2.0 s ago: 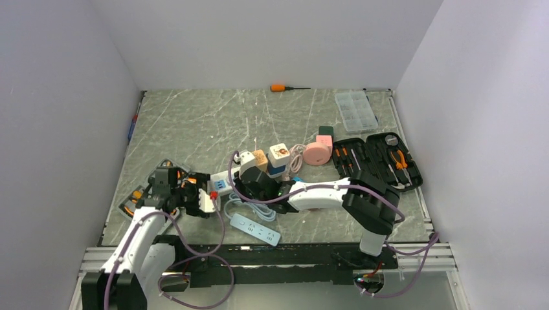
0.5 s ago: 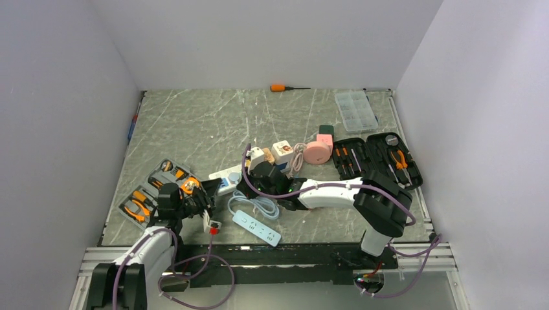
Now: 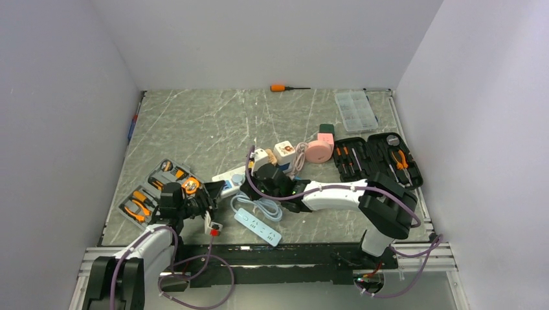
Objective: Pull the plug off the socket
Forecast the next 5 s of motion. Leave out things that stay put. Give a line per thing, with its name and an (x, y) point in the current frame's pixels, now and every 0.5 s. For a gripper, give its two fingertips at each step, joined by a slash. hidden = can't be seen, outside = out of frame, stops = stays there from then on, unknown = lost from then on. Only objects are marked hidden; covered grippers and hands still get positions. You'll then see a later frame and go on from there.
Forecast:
light blue power strip: (257, 227) (260, 232) (260, 231) (268, 237) (276, 244) (276, 244) (275, 242) (274, 244) (254, 230) (195, 183) (207, 159)
yellow and peach cube adapter: (269, 159) (268, 161) (255, 163) (253, 164) (251, 166) (251, 166) (251, 166) (251, 166) (251, 166) hidden (251, 166)
robot's left gripper: (223, 184)/(222, 188) (223, 184)/(221, 189) (220, 183)/(218, 188) (219, 183)/(216, 189) (217, 175)/(209, 190) (211, 179)/(203, 197) (196, 153)/(192, 176) (186, 156)/(195, 182) (183, 160)/(200, 180) (153, 150)/(180, 159) (143, 140)/(172, 145)
robot's right gripper: (241, 186)/(242, 186) (244, 179)/(245, 178) (244, 179)/(245, 178) (256, 210)/(267, 202) (259, 218)/(277, 202) (264, 222)/(281, 206) (270, 213)/(278, 208) (269, 213)/(282, 205) (273, 213)/(275, 211) (221, 178)/(224, 175) (216, 134)/(220, 131)

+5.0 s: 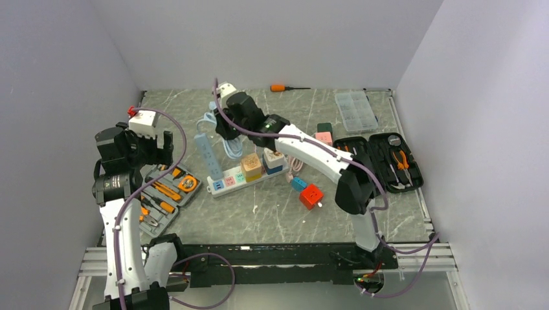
light blue power strip: (208, 157) (214, 125) (225, 128) stops
red cube socket: (311, 196) (311, 196) (311, 196) (311, 196) (311, 196) (311, 196) (310, 197) (309, 198) (305, 199) (293, 196) (265, 199)
small teal plug: (298, 183) (298, 183) (298, 183) (298, 183) (298, 183) (298, 183) (298, 183) (298, 183) hidden (283, 181) (251, 191)
robot's left gripper: (143, 140)/(172, 145) (150, 145)/(177, 152) (155, 150)/(181, 157) (161, 154)/(185, 162) (163, 155)/(187, 166) (168, 159)/(191, 171) (173, 168)/(195, 180) (174, 169)/(195, 181) (173, 169)/(194, 181) (181, 166)/(199, 187) (207, 180)/(211, 211)
robot's right gripper: (217, 131)/(221, 129) (236, 120)/(239, 119) (263, 125)/(267, 125) (260, 123)/(282, 122) (287, 120)/(310, 122) (308, 179)/(328, 183) (308, 189)/(333, 191) (302, 191)/(326, 189) (294, 201)/(315, 196) (291, 193)/(305, 186) (266, 217)/(273, 201)

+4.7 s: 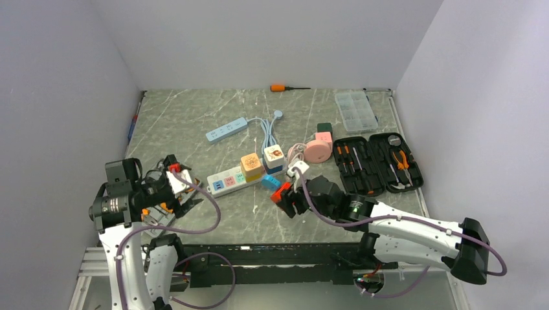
red cube socket: (282, 193) (249, 205) (232, 212) (232, 211) (249, 214) hidden hidden (325, 200) (328, 199) stops
small teal plug: (271, 182) (233, 199) (215, 206) (215, 205) (214, 196) (215, 190) (225, 196) (236, 204) hidden (238, 219) (237, 219)
robot's left gripper: (192, 170)/(204, 198) (217, 191)/(216, 224) (218, 193)/(217, 217) (218, 202)/(218, 207) (213, 195)/(213, 199) (211, 188)/(212, 192) (221, 198)/(222, 201) (241, 207)/(241, 210) (253, 215)/(252, 219) (258, 207)/(255, 232) (240, 154)/(245, 179)
robot's right gripper: (278, 202)/(289, 190) (245, 219)/(251, 200) (231, 224)/(234, 204) (231, 220)/(235, 199) (254, 224)/(259, 205) (274, 211)/(284, 195) (311, 188)/(327, 186) (319, 194)/(335, 196) (324, 193)/(340, 196) (320, 191)/(341, 196) (308, 170)/(334, 174)

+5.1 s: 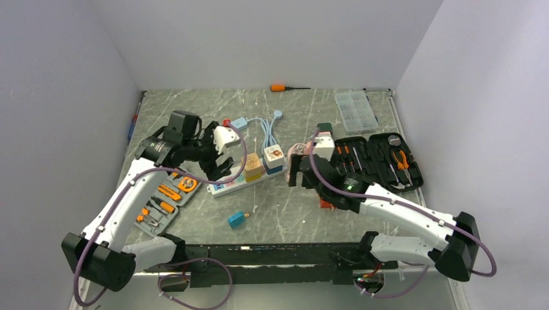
yellow and peach cube adapter: (251, 166) (251, 166) (251, 166) (251, 166) (251, 166) (246, 159) (245, 156) (245, 154) (247, 152) (259, 152) (266, 176)
blue and white cube adapter: (274, 159) (274, 159) (274, 159) (274, 159) (274, 159) (272, 154) (272, 151) (272, 148) (275, 151) (282, 148) (279, 150)
grey tool case with orange tools: (166, 200) (166, 200) (166, 200) (166, 200) (166, 200) (157, 193) stops
robot's left gripper: (222, 149)/(232, 173) (202, 166)/(215, 183) (198, 163)/(212, 181) (198, 163)/(212, 181) (198, 165)/(211, 186) (202, 170)/(208, 195) (210, 175)/(211, 200) (209, 168)/(211, 183) (213, 174)/(212, 180) stops
robot's right gripper: (292, 172)/(318, 171) (249, 182)/(273, 170) (242, 178)/(265, 167) (239, 182)/(261, 171) (244, 177)/(258, 171) (241, 173)/(255, 167) (238, 168)/(253, 162) (238, 169)/(253, 164) (241, 167)/(255, 163) (244, 146)/(259, 143) (267, 190)/(282, 183)

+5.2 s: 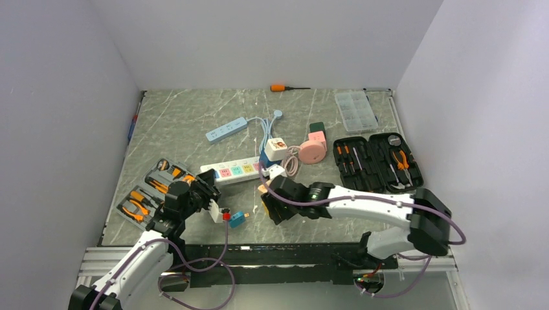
yellow and peach cube adapter: (268, 200) (267, 213) (257, 202) stops
robot's right gripper: (272, 215)/(285, 206) (267, 220)/(280, 210) (260, 208)/(281, 195) (265, 160)/(289, 154) (264, 163)/(285, 158) (262, 172)/(282, 169) (257, 170)/(277, 168) (251, 167)/(273, 164) (254, 166)/(277, 163) (251, 161)/(271, 158) (256, 159)/(270, 157)

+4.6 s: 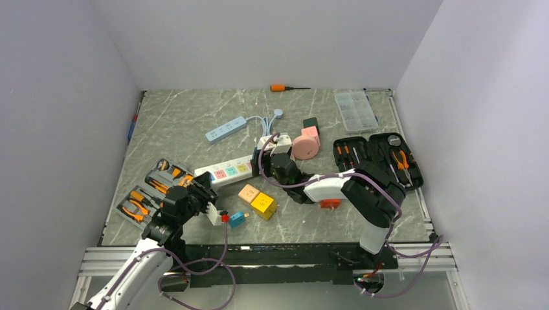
blue and white cube adapter: (267, 152) (268, 148) (273, 145) (286, 121) (295, 128) (301, 182) (302, 204) (292, 197) stops
robot's left gripper: (209, 175)/(208, 181) (210, 174)/(209, 180) (212, 170)/(210, 176) (210, 177)/(207, 183) (209, 175)/(206, 181) (207, 174)/(207, 180) (205, 165)/(204, 171) (204, 165)/(204, 170) (204, 167)/(204, 173) (204, 170)/(204, 175) (205, 172)/(204, 177)
robot's right gripper: (251, 161)/(271, 158) (259, 159)/(274, 156) (263, 154)/(278, 152) (270, 136)/(285, 136) (278, 131)/(292, 132) (297, 197)/(313, 197) (296, 213)/(313, 211) (292, 196)/(317, 195) (298, 148)/(322, 154) (293, 138)/(315, 146) (291, 140)/(311, 149)

